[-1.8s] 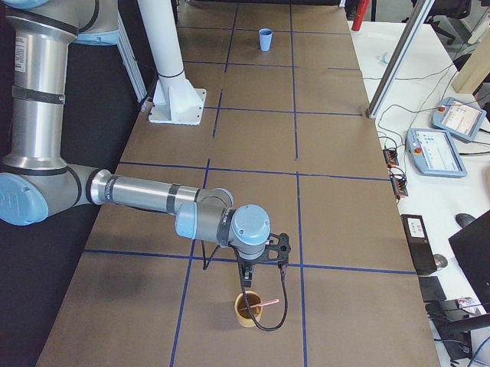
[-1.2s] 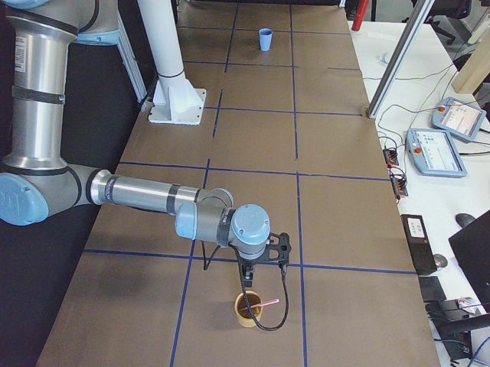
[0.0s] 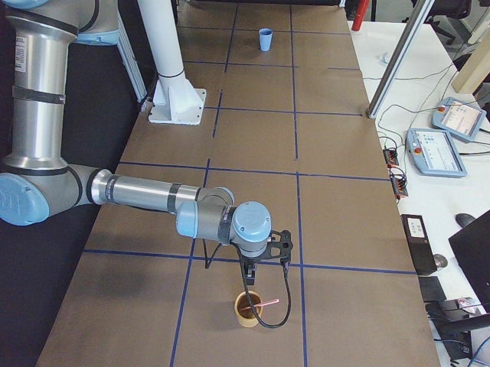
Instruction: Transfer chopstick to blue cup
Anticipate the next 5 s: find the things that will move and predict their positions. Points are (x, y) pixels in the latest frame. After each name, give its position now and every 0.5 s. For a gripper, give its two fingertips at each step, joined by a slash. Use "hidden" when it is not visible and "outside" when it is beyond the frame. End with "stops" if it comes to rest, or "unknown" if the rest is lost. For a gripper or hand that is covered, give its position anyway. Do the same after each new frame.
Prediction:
blue cup: (265, 40) (265, 40) (265, 40) (265, 40) (265, 40) (265, 40) (266, 40) (267, 38) (269, 37) (273, 47) (265, 82)
robot's left gripper: outside outside (268, 7)/(268, 13) (266, 18)/(267, 25) (264, 24)/(264, 30) (264, 28)/(264, 34) (264, 32)/(264, 35) (265, 32)/(265, 32) (269, 26)/(269, 26) (268, 43)/(268, 43) (260, 77)/(260, 77)

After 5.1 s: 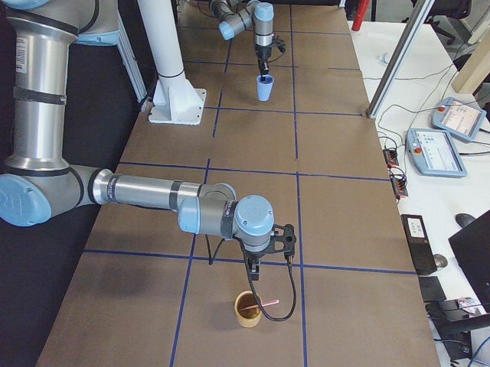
blue cup: (264, 87) (265, 98) stops
robot's left gripper: (260, 81)/(261, 82) (261, 92)/(261, 93) (260, 93)/(261, 93) (260, 92)/(261, 95) (259, 82)/(263, 90) (259, 57)/(263, 65) (261, 41)/(267, 48) (262, 37)/(268, 43) stops
robot's right gripper: (255, 243)/(254, 271) (255, 242)/(254, 271) (255, 242)/(254, 271) (256, 242)/(255, 270) (257, 241)/(256, 270) (260, 241)/(259, 270) (254, 260)/(252, 291) (257, 284)/(254, 316) (268, 289)/(266, 320) (270, 294)/(268, 317) (279, 297)/(278, 300)

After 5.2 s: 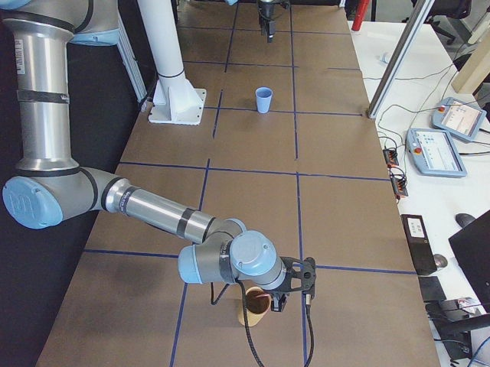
pink chopstick: (264, 295) (273, 267) (283, 239) (286, 193) (285, 130) (283, 71) (277, 66) (275, 72) (273, 81) (272, 91) (272, 92)
tan bamboo cup: (254, 307) (250, 304) (246, 300) stops
robot's left gripper: (262, 37)/(267, 44) (262, 37)/(267, 44) (262, 37)/(267, 44) (264, 33)/(268, 40) (272, 21)/(273, 30) (279, 5)/(278, 14) outside/(283, 2) stops
robot's right gripper: (287, 289)/(287, 292) (298, 268)/(299, 271) (300, 251)/(300, 254) (309, 176)/(309, 179) (314, 101)/(314, 103) (292, 60)/(292, 62) (283, 54)/(283, 55) (284, 61)/(284, 62) (280, 68)/(280, 69) (277, 64)/(278, 73) (279, 72)/(281, 86)

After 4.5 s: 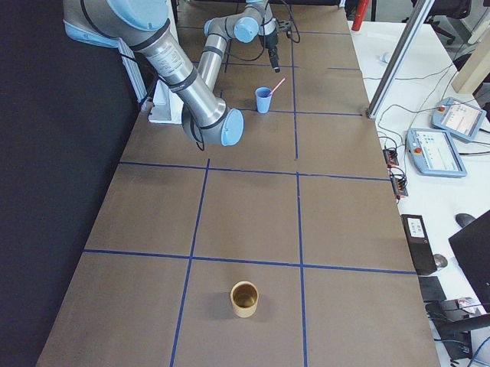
robot's left gripper: outside/(282, 1) outside/(282, 0) outside outside outside stops
robot's right gripper: (277, 63)/(278, 73) (279, 74)/(281, 88) (282, 116)/(288, 134) (277, 182)/(281, 205) (266, 211)/(266, 237) (264, 221)/(264, 249) (266, 239)/(266, 267) (267, 243)/(266, 271) stops

